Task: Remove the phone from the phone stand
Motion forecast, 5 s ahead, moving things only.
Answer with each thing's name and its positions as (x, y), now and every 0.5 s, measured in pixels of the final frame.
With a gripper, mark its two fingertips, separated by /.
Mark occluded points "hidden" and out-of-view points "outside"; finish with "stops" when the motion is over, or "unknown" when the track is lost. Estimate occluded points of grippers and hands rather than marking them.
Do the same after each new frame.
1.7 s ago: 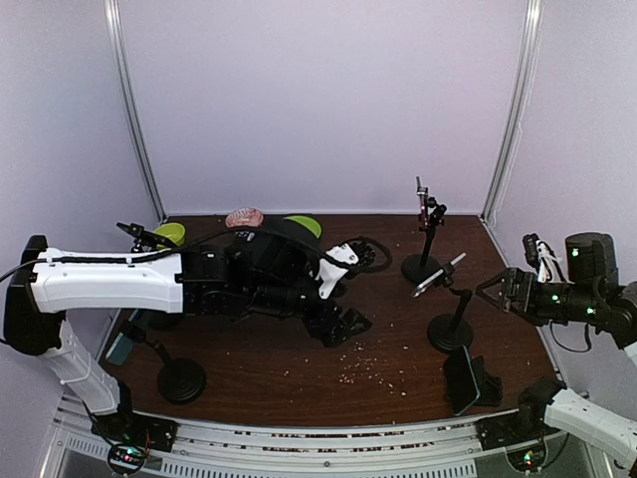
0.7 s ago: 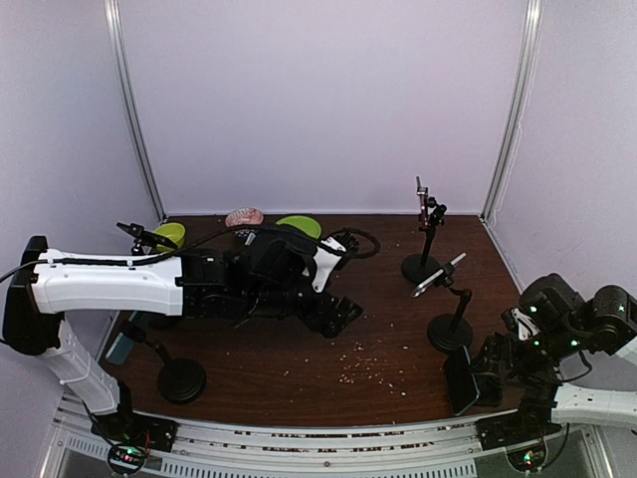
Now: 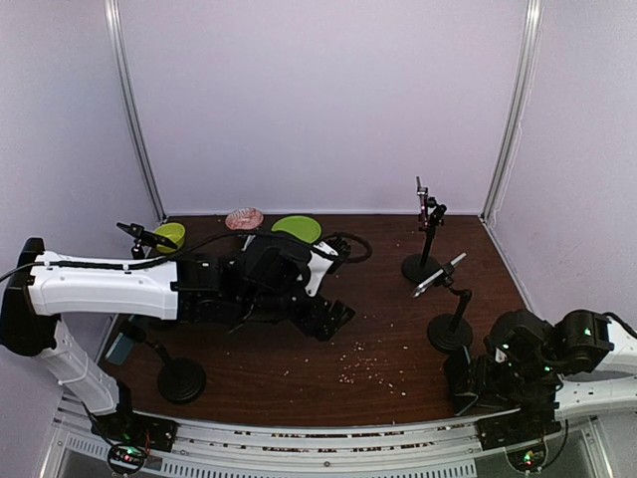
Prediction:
black phone with teal edge: (461, 379) (464, 381) (465, 382) (442, 371) (398, 351) (371, 342) (363, 344) (333, 333) (318, 329) (323, 336) (324, 344)
robot's left gripper: (321, 289)/(352, 314) (318, 288)/(349, 313) (317, 284)/(349, 309) (321, 285)/(351, 312) (319, 295)/(324, 334) (337, 311)/(337, 340) (346, 329)/(346, 331) (315, 321)/(316, 323) (302, 333)/(304, 334) (309, 332)/(312, 332) (302, 344)/(309, 343)
robot's right gripper: (455, 392)/(476, 401) (465, 398)/(470, 400) (473, 398)/(476, 399) (453, 394)/(455, 395) (417, 375)/(419, 374) (398, 364)/(398, 361) (394, 370)/(394, 367) (396, 338)/(411, 305) (415, 275)/(450, 261) (430, 271)/(468, 265) (456, 312)/(496, 312)

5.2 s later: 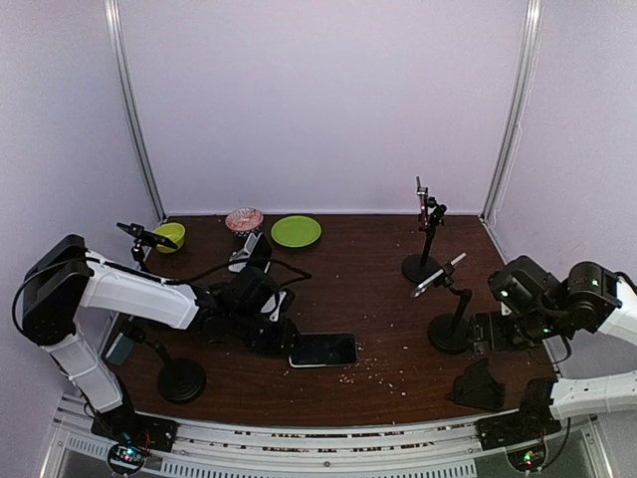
black wedge phone stand: (478, 387) (478, 387) (478, 387) (476, 381) (445, 373) (385, 325) (346, 272) (337, 274) (334, 282) stops
robot's left gripper: (296, 350)/(306, 349) (281, 357)/(302, 357) (262, 334)/(291, 341) (241, 296)/(271, 308) (216, 270)/(252, 292) (195, 267)/(229, 291) (215, 277)/(246, 303) (230, 283)/(261, 308) (241, 290)/(270, 316) (247, 293)/(277, 322) (266, 288)/(297, 322)
robot's right gripper: (466, 339)/(505, 337) (476, 371)/(501, 372) (475, 381)/(490, 382) (479, 380)/(480, 380) (458, 368)/(459, 368) (387, 339)/(388, 339) (345, 266)/(346, 266) (334, 267)/(336, 267) (330, 270)/(336, 271) (321, 265)/(343, 268) (352, 221)/(380, 219)

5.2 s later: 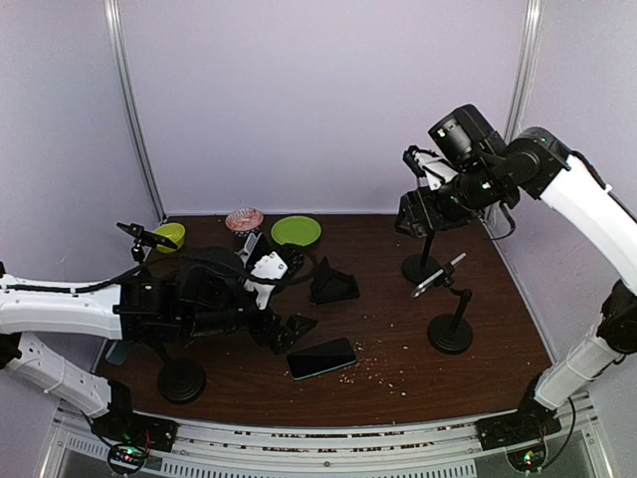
silver phone: (439, 275) (439, 275) (439, 275) (439, 275) (438, 276) (433, 281) (428, 289) (426, 295) (424, 296) (420, 297) (415, 297)
black round-base stand with bent neck: (451, 318) (451, 318) (451, 318) (451, 318) (450, 320) (444, 329) (441, 339) (439, 346) stops
robot's left gripper: (285, 287)/(315, 323) (368, 261)/(398, 297) (414, 268)/(435, 301) (420, 275)/(433, 295) (426, 281)/(427, 284) (419, 289)/(420, 292) (413, 295)/(414, 297) (412, 300)/(414, 303) (411, 302)/(412, 305) (411, 304)/(412, 307) (405, 301)/(406, 304)
robot's right gripper: (398, 226)/(428, 219) (469, 259)/(497, 250) (468, 269)/(495, 268) (462, 275)/(488, 277) (458, 278)/(484, 280) (447, 285)/(474, 286) (432, 301)/(456, 297) (420, 303)/(440, 299) (423, 305)/(435, 303) (424, 307)/(437, 305) (426, 301)/(439, 299)

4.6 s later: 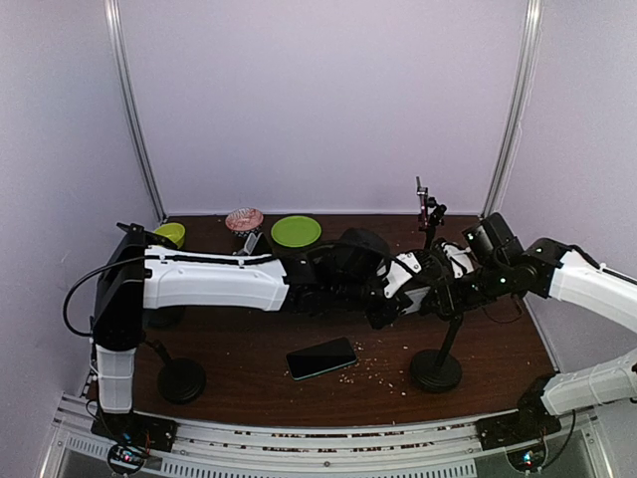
silver phone: (419, 298) (413, 296) (408, 294) (400, 294) (380, 299) (331, 305) (279, 312) (264, 321) (263, 327) stops
black round-base stand with bent neck: (438, 349) (441, 344) (443, 340) (448, 326) (461, 304) (477, 305) stops
robot's left gripper: (409, 302)/(411, 305) (400, 301)/(402, 304) (394, 299)/(396, 302) (383, 298)/(385, 302) (361, 303)/(362, 307) (312, 313)/(314, 316) (272, 316)/(274, 318) (262, 311)/(264, 314) (259, 320)/(261, 322) (254, 333)/(261, 342) (255, 334)/(268, 351)
robot's right gripper: (425, 304)/(438, 302) (427, 299)/(440, 298) (429, 294)/(441, 292) (445, 284)/(459, 283) (461, 268)/(476, 267) (480, 268)/(495, 270) (472, 265)/(509, 271) (473, 248)/(509, 257) (468, 246)/(502, 258) (469, 247)/(502, 260) (465, 249)/(497, 262)

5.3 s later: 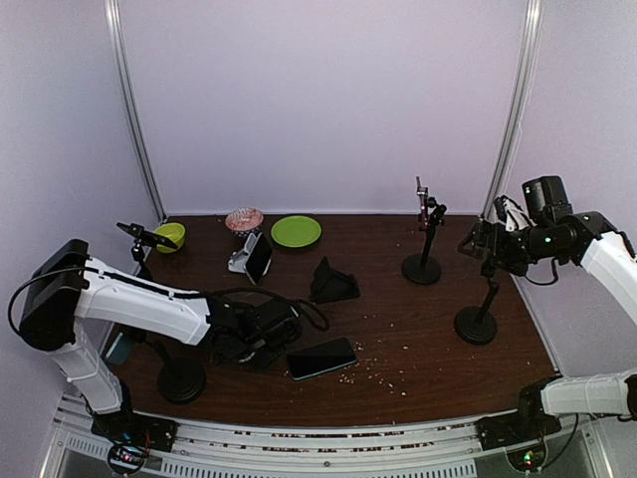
pink phone: (420, 199) (420, 199) (420, 199) (420, 199) (420, 199) (420, 199) (420, 199) (420, 199) (422, 200) (424, 206) (423, 229)
black round-base stand with clamp head: (424, 247) (424, 247) (424, 247) (424, 247) (424, 247) (424, 247) (424, 247) (424, 247) (425, 248) (425, 254) (418, 279)
robot's left gripper: (256, 328)/(273, 348) (270, 324)/(290, 340) (248, 270)/(287, 290) (298, 228)/(336, 241) (386, 207)/(419, 214) (405, 207)/(435, 210) (410, 208)/(426, 210) (412, 207)/(428, 209) (417, 211)/(419, 211) (415, 214)/(418, 215) (404, 230)/(407, 231)
robot's right gripper: (459, 248)/(490, 261) (455, 247)/(484, 261) (445, 247)/(473, 259) (451, 236)/(481, 249) (467, 221)/(500, 237) (469, 237)/(501, 253) (469, 239)/(500, 254) (470, 238)/(501, 254) (469, 244)/(500, 260) (473, 238)/(504, 253) (465, 248)/(497, 258)

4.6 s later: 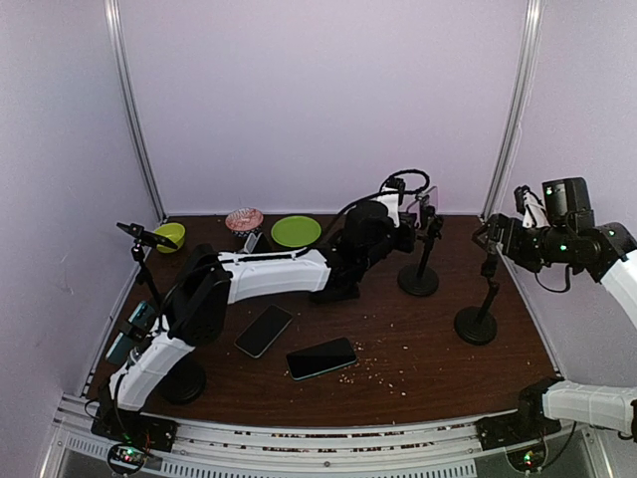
pink phone: (422, 209) (424, 237) (434, 256) (439, 262) (441, 262) (441, 263) (444, 266) (442, 269) (431, 270) (410, 265) (377, 294)
black round-base stand with clamp head: (423, 257) (416, 287) (421, 307) (424, 311) (424, 312) (425, 314) (427, 316) (427, 319) (429, 318) (430, 310) (439, 284)
robot's left gripper: (413, 217)/(416, 218) (405, 238)/(408, 239) (421, 261)/(423, 263) (426, 265)/(429, 267) (426, 265)/(429, 268) (429, 260)/(437, 270) (435, 253)/(441, 259) (437, 264)/(439, 267) (423, 264)/(425, 267) (396, 261)/(398, 263) (363, 287)/(365, 290)
robot's right gripper: (474, 237)/(506, 251) (455, 255)/(487, 262) (432, 273)/(460, 272) (436, 274)/(457, 272) (438, 272)/(447, 270) (439, 274)/(449, 272) (442, 276)/(451, 274) (443, 277)/(452, 276) (443, 275)/(452, 273) (440, 265)/(450, 264) (445, 239)/(456, 237)

